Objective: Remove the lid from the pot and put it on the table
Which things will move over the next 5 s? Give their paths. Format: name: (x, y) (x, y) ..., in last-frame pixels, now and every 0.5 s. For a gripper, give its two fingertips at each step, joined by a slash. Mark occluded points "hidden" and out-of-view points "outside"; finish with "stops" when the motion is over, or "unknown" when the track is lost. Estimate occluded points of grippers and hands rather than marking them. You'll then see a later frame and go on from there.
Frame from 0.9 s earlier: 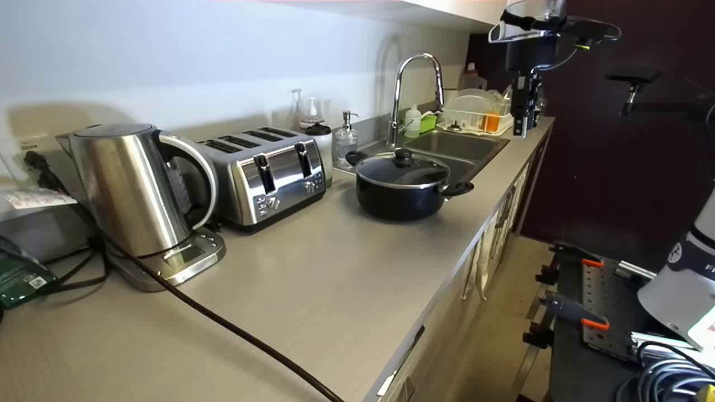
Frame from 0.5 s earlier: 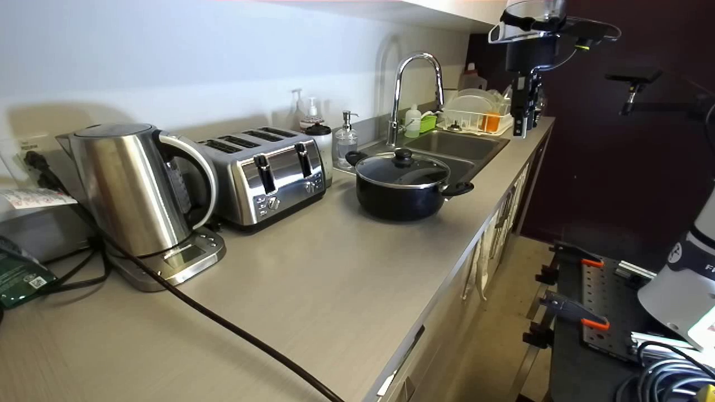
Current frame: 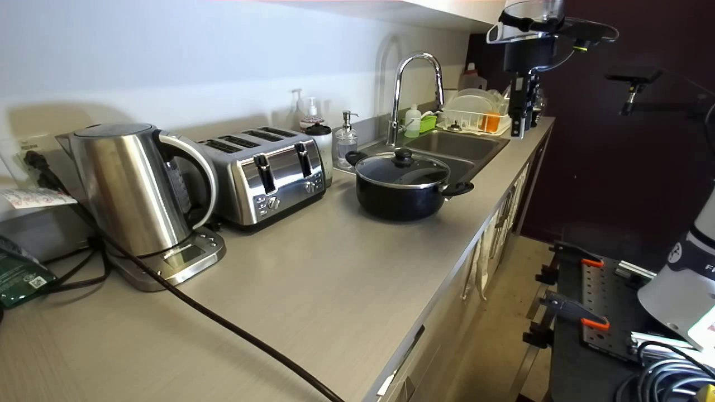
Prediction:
glass pot lid with black knob: (402, 169) (402, 169) (402, 169) (402, 169) (402, 169) (402, 169) (402, 169) (402, 169) (402, 162) (397, 163) (386, 181)
gripper: (522, 130)/(514, 139) (494, 136)/(484, 145) (463, 136)/(451, 145) (443, 137)/(429, 145) (429, 138)/(414, 146) (419, 144)/(403, 152) (412, 153)/(401, 158) (409, 154)/(401, 158) (408, 144)/(401, 148) (407, 143)/(401, 148) (390, 154)/(388, 162)

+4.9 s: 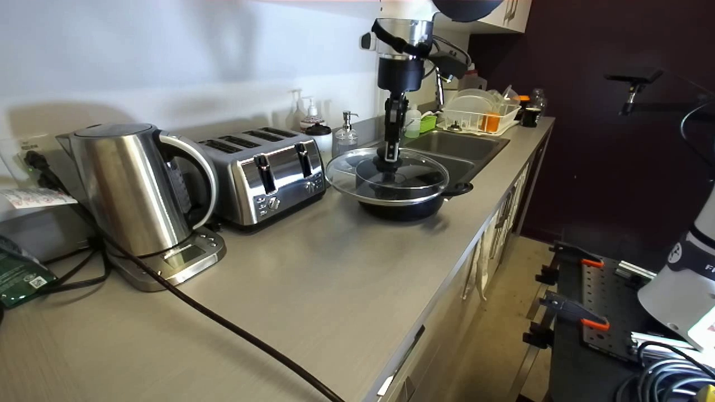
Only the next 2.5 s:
glass pot lid with black knob: (387, 175) (381, 216) (381, 248) (380, 265) stops
gripper: (392, 151)/(390, 160) (380, 184)/(382, 197) (380, 224)/(383, 238) (380, 238)/(383, 251) stops

